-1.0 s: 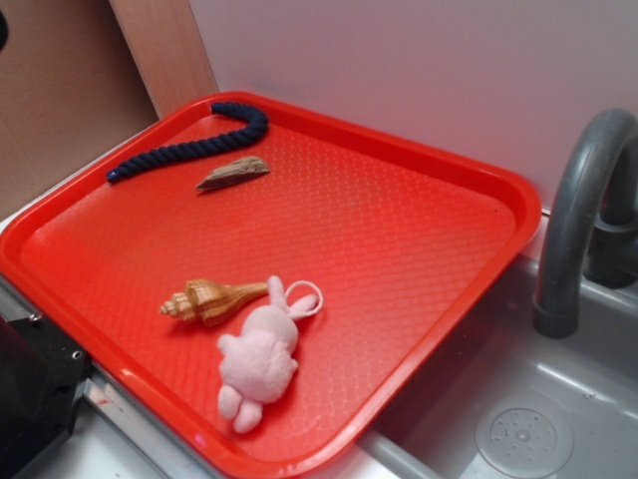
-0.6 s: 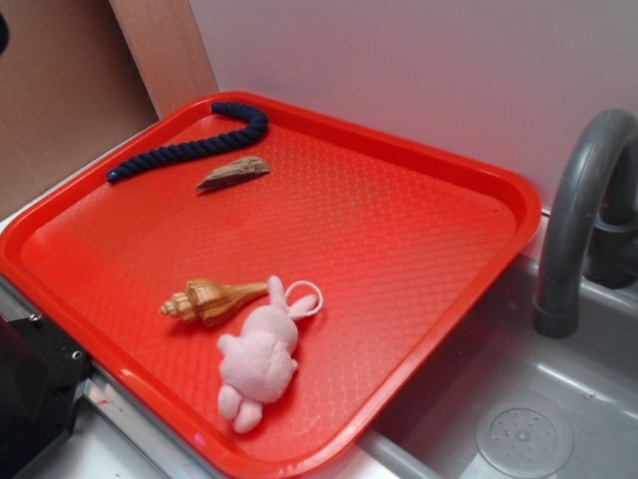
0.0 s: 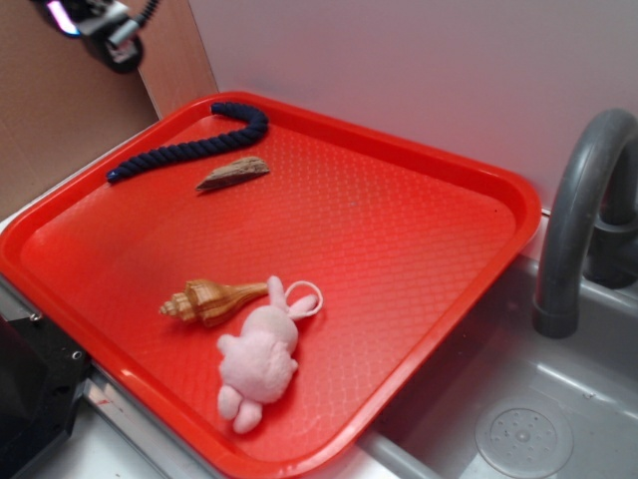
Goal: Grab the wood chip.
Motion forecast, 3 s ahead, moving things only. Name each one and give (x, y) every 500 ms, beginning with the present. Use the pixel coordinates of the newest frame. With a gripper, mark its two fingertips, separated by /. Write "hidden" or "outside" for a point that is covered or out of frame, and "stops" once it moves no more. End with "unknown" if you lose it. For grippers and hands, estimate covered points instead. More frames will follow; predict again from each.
brown wood chip: (235, 173) (235, 173) (235, 173) (235, 173) (235, 173) (234, 173) (214, 140)
robot's right gripper: (122, 2)/(164, 30) (194, 78)/(220, 107) (214, 114)/(236, 139) (230, 124)/(251, 151) (249, 153)/(265, 183) (270, 165)/(279, 187) (248, 139)/(262, 159)

